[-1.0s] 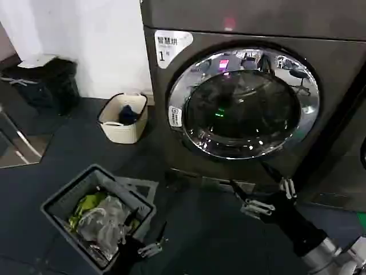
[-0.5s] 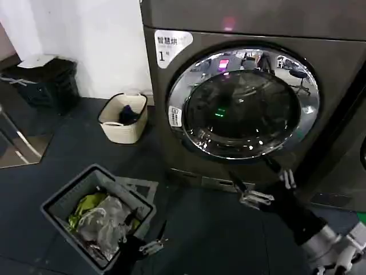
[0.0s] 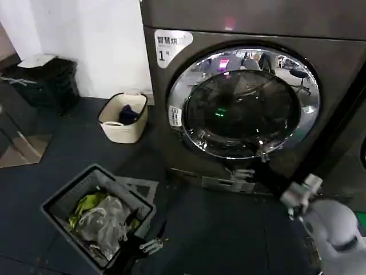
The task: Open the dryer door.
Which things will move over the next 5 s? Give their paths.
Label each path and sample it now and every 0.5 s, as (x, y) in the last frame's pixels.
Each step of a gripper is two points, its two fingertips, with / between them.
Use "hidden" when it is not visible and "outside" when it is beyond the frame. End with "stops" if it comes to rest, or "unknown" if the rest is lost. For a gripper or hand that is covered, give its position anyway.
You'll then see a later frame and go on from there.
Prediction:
round chrome-rimmed dryer door: (244, 104) (244, 104) (244, 104) (244, 104) (243, 109) (243, 115) (246, 126) (253, 138) (259, 144) (266, 150) (305, 172)
left gripper: (138, 208)/(166, 219) (138, 207)/(166, 219) (136, 210)/(164, 222) (136, 210)/(164, 221) (124, 194)/(150, 205) (115, 177)/(139, 187) (121, 154)/(142, 164) (141, 137)/(159, 150) (173, 137)/(190, 154) (204, 151)/(219, 173) (243, 172)/(260, 204)
right gripper: (218, 160)/(243, 142) (197, 148)/(218, 129) (178, 135)/(198, 117) (168, 133)/(188, 113) (167, 152)/(185, 124) (171, 172)/(185, 138) (193, 202)/(197, 164) (212, 219)/(215, 181) (231, 218)/(234, 182) outside outside

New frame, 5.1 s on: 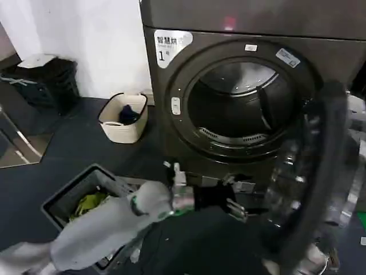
round chrome-rimmed dryer door: (314, 177) (345, 182) (354, 178) (361, 174) (362, 172) stops
left gripper: (252, 177)/(269, 210) (294, 186)/(309, 222) (314, 182)/(330, 215) (331, 177)/(349, 209) (335, 172)/(355, 204) (339, 167)/(361, 200) (290, 162)/(311, 192) (228, 156)/(246, 184) (175, 172)/(185, 206) (121, 184)/(125, 213) (100, 188)/(102, 211)

